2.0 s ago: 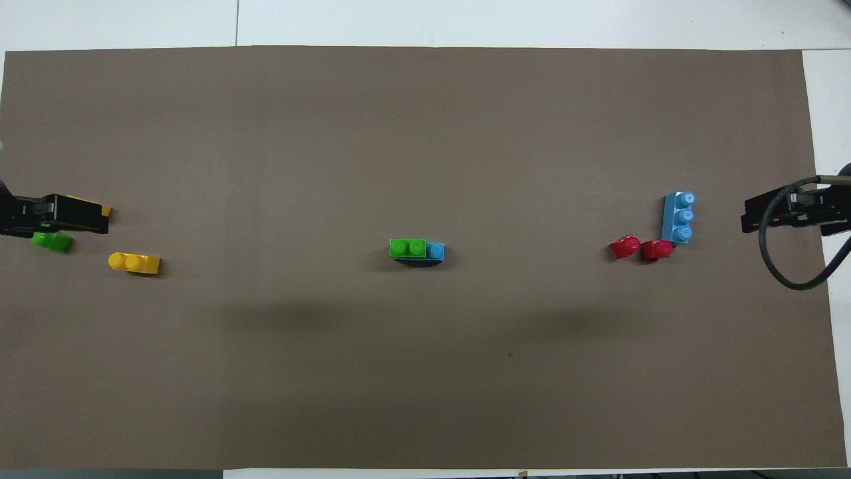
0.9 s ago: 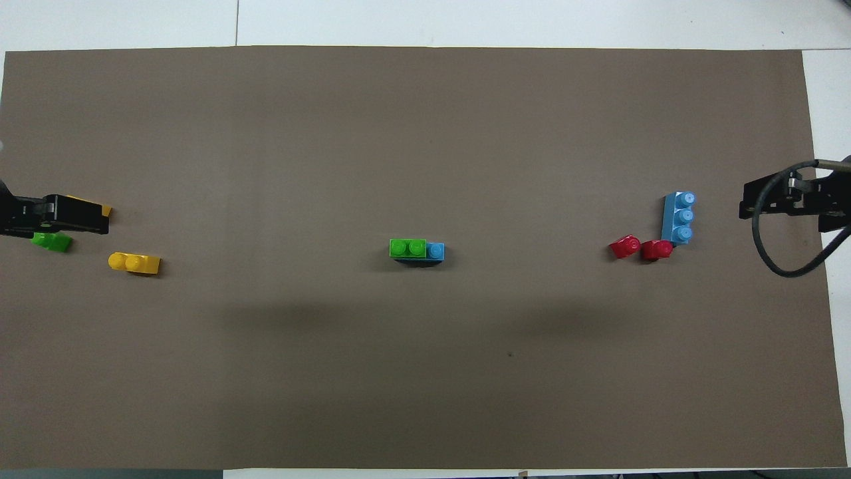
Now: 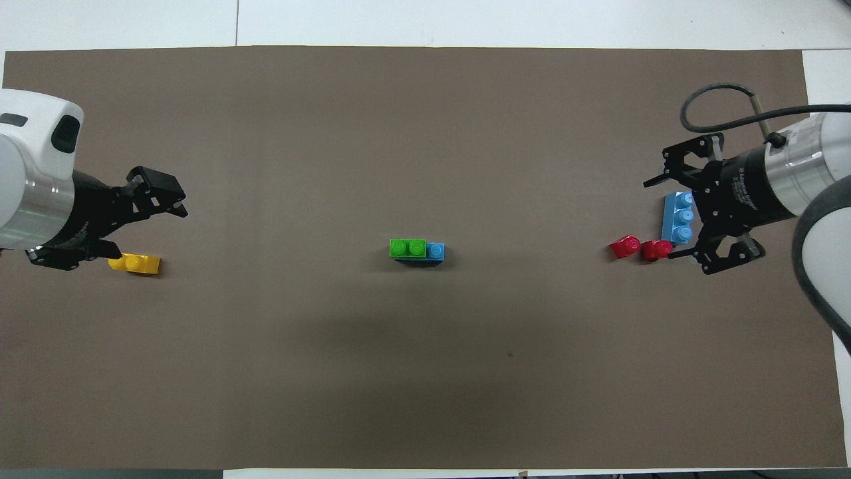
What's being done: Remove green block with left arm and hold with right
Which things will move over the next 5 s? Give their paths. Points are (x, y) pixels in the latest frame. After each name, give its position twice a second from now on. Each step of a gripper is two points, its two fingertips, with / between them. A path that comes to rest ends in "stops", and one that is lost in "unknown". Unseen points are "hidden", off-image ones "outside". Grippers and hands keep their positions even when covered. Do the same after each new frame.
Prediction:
robot's left gripper: (174, 208)/(112, 247) (253, 205)/(225, 269) (301, 215)/(294, 281) (345, 215)/(346, 274) (371, 216)/(377, 270) (383, 222)/(391, 272) (393, 223)/(401, 272) stops
robot's right gripper: (677, 252)/(653, 187) (589, 245)/(581, 186) (535, 260)/(530, 205) (508, 274)/(504, 221) (483, 280)/(479, 227) (470, 277)/(467, 227) (458, 277)/(456, 228) (454, 275)/(452, 228) (440, 279)/(439, 233) (440, 275)/(439, 234) (438, 265)/(437, 245)

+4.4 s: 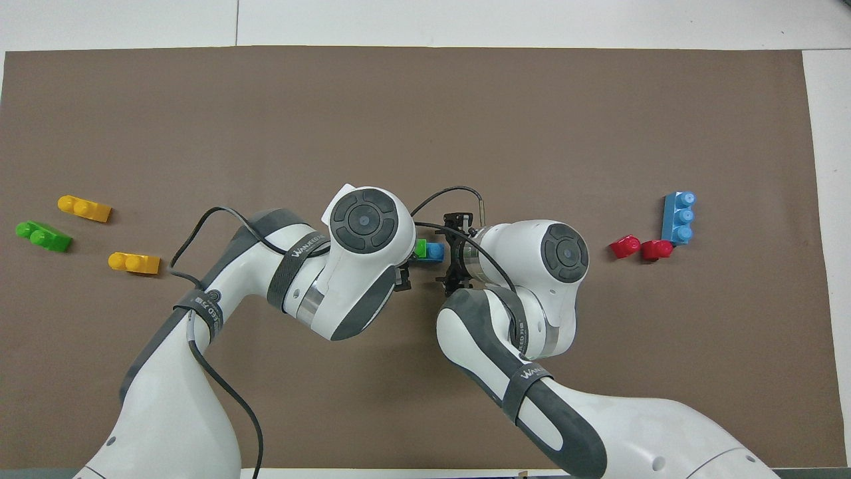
green block: (408, 249) (408, 251) (408, 253) (408, 253) (407, 246) (395, 239) (351, 226) (281, 208) (216, 201) (173, 199) (154, 197)
long blue block: (418, 253) (418, 254) (418, 255) (418, 255) (418, 253) (418, 251) (426, 250) (464, 234) (518, 211) (554, 203) (589, 199)
robot's left gripper: (392, 222)/(401, 270) (392, 222)/(401, 270) (392, 222)/(401, 270) (395, 234)/(399, 260) (397, 238)/(400, 257) (386, 229)/(389, 248) (343, 217)/(344, 237) (268, 194)/(264, 214) (211, 185)/(203, 204) (161, 182)/(151, 200) (137, 180)/(126, 196)
robot's right gripper: (440, 276)/(439, 233) (438, 267)/(438, 243) (437, 263)/(437, 246) (439, 261)/(439, 243) (440, 258)/(440, 241) (439, 260)/(439, 242) (441, 262)/(440, 244) (481, 242)/(478, 224) (539, 218)/(536, 200) (579, 210)/(576, 192) (625, 206)/(622, 188)

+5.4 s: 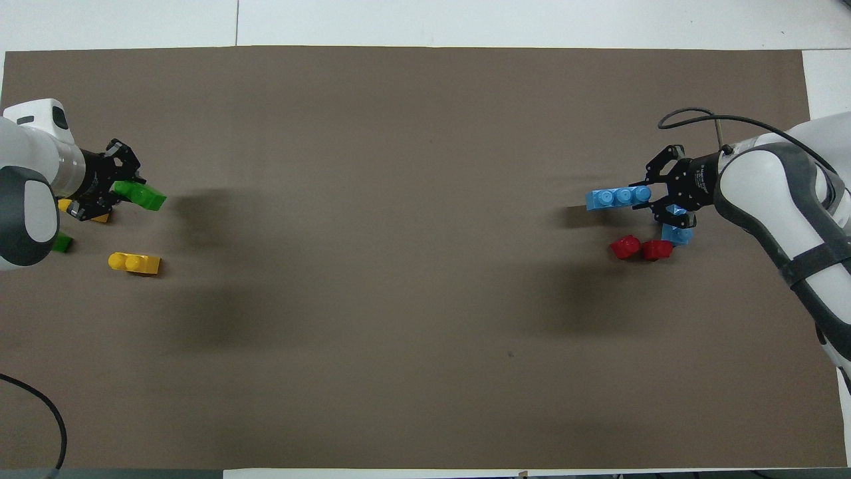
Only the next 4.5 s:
green block: (138, 194) (145, 191) (152, 187) (160, 186) stops
robot's left gripper: (136, 177)/(125, 193) (145, 172)/(135, 187) (154, 171)/(145, 185) (157, 165)/(138, 192) (149, 151)/(123, 189) (135, 145)/(105, 186) (131, 151)/(88, 189) (107, 187)/(43, 210) (94, 229)/(18, 236) (81, 232)/(4, 237)
robot's right gripper: (634, 205)/(631, 187) (628, 194)/(626, 177) (627, 194)/(624, 177) (626, 196)/(623, 177) (639, 205)/(631, 159) (669, 204)/(653, 154) (736, 211)/(691, 172) (779, 217)/(713, 206) (793, 215)/(723, 211) (801, 214)/(730, 211)

